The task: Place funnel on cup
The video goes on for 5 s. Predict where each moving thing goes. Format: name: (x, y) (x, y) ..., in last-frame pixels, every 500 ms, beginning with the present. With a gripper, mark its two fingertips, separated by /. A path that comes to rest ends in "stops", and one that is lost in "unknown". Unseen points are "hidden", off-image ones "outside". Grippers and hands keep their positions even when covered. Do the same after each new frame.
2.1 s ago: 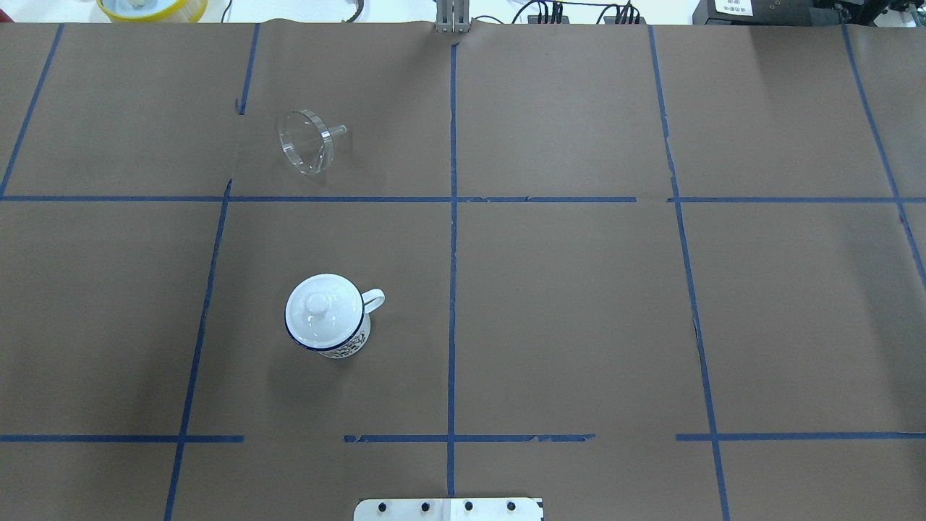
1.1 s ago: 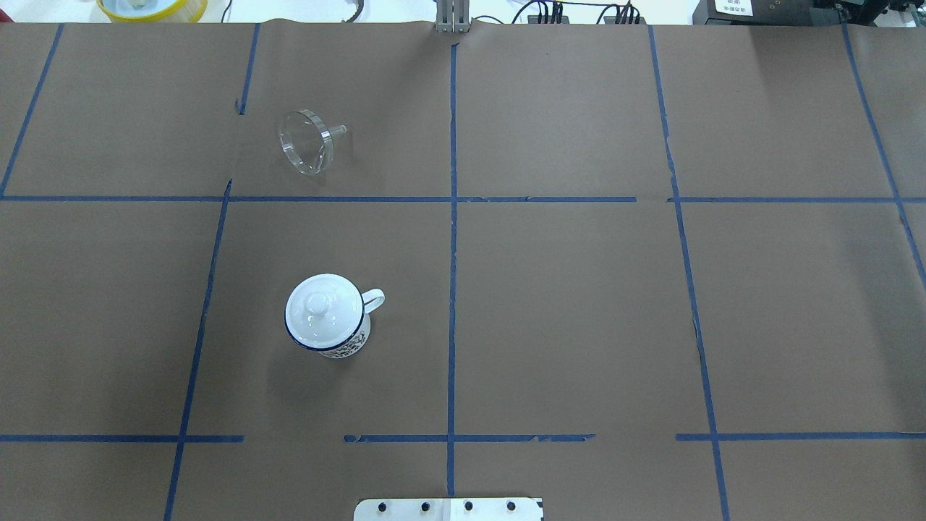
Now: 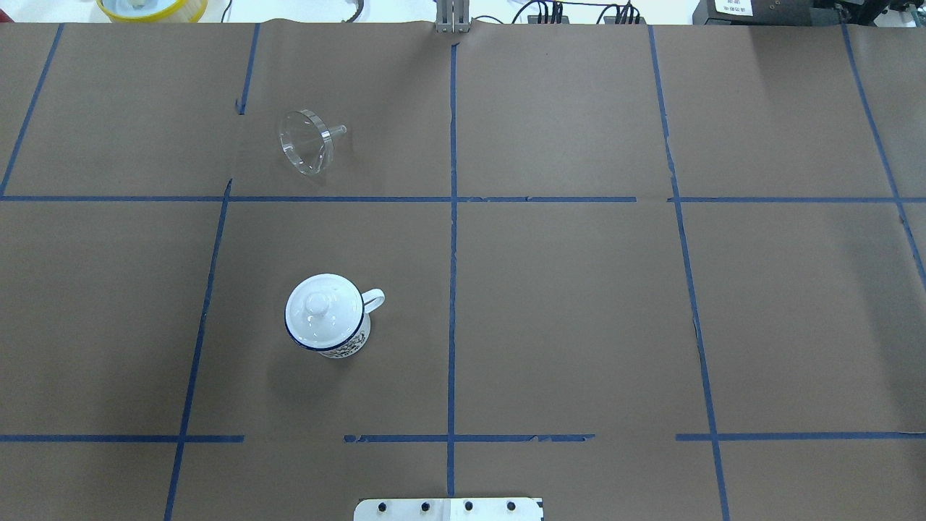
robot's left gripper: outside outside outside/(5, 136) (20, 172)/(83, 156) (132, 201)/(191, 171) (225, 265)/(279, 223) (276, 316)/(328, 271) (287, 323)/(337, 280) (296, 328)/(342, 290) (298, 326)/(340, 292) (307, 321)/(335, 298)

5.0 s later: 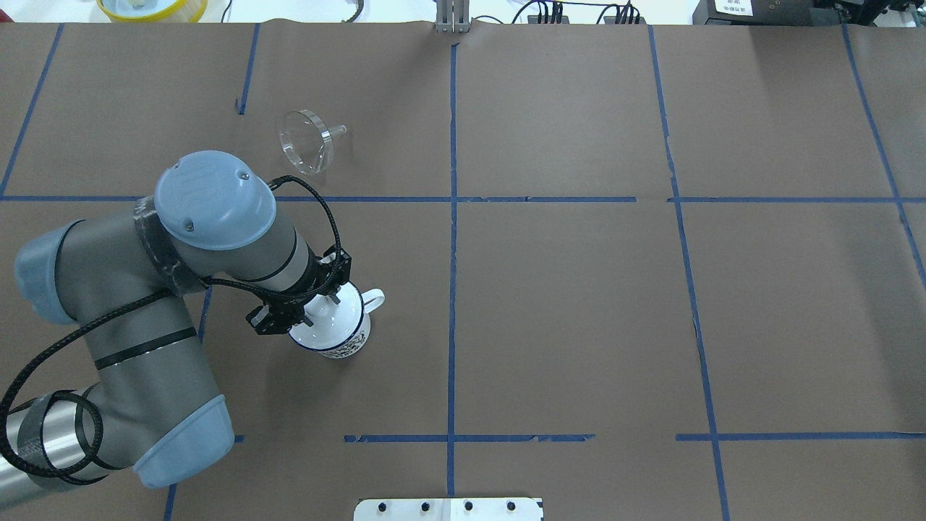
white round lid with knob: (323, 311) (284, 314) (245, 318) (232, 351) (228, 364) stops
robot's left gripper: (309, 320)/(334, 299) (297, 293)/(317, 276) (236, 309)/(257, 291) (214, 358)/(235, 341) (213, 371)/(232, 355) (215, 371)/(233, 355) (213, 371)/(243, 344) (184, 313)/(228, 265) (199, 208)/(228, 153) (240, 147)/(249, 89) (273, 115)/(279, 60)

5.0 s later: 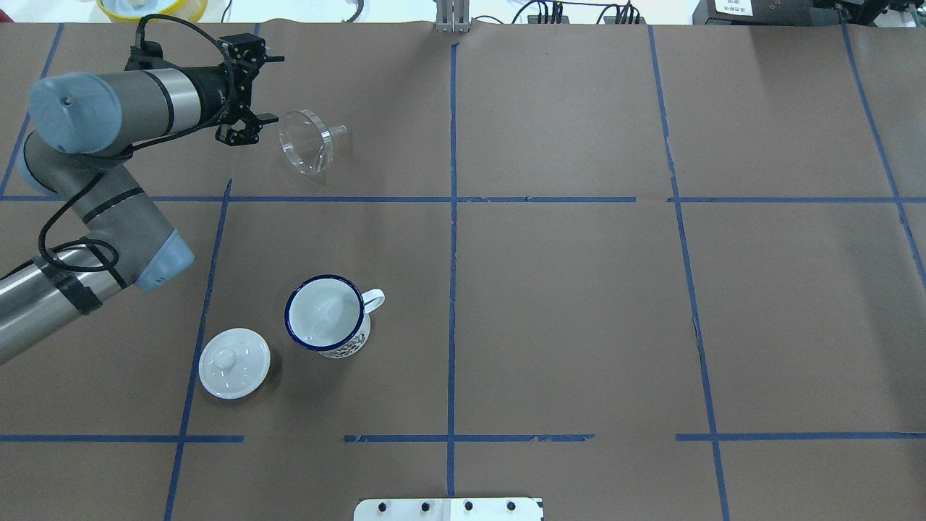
clear glass funnel: (310, 142) (310, 142) (310, 142) (310, 142) (311, 140) (312, 114) (312, 131) (298, 189) (305, 261) (316, 297) (321, 307)
robot's left gripper: (275, 115)/(281, 61) (287, 128)/(293, 77) (295, 125)/(299, 79) (304, 125)/(309, 81) (314, 117)/(316, 101) (313, 83)/(313, 80) (322, 97)/(323, 94) (313, 152)/(315, 149) (315, 232)/(316, 230) (324, 268)/(325, 266) (331, 279)/(332, 277)

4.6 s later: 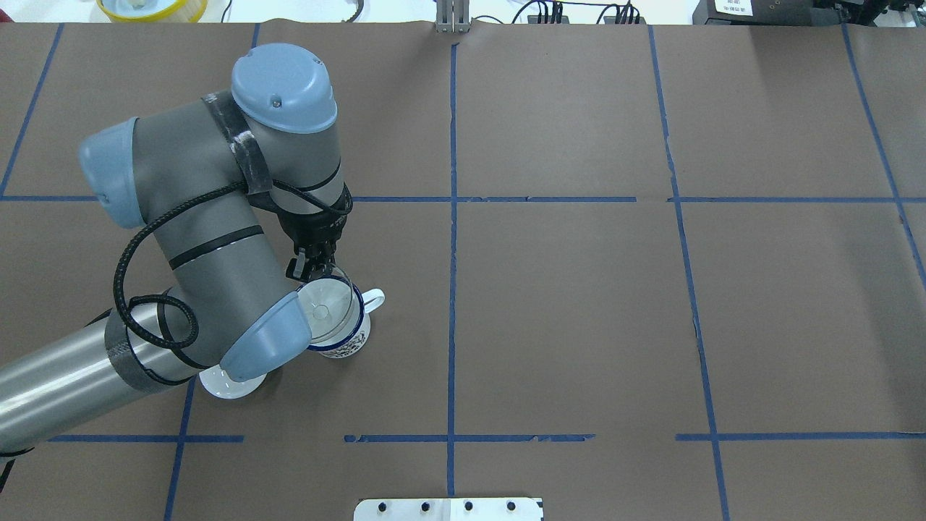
robot's left gripper: (326, 271)/(327, 269) (331, 282)/(332, 280) (335, 285)/(337, 282) (336, 283)/(337, 280) (328, 294)/(344, 266) (277, 246)/(321, 201) (115, 162)/(179, 135) outside outside outside outside

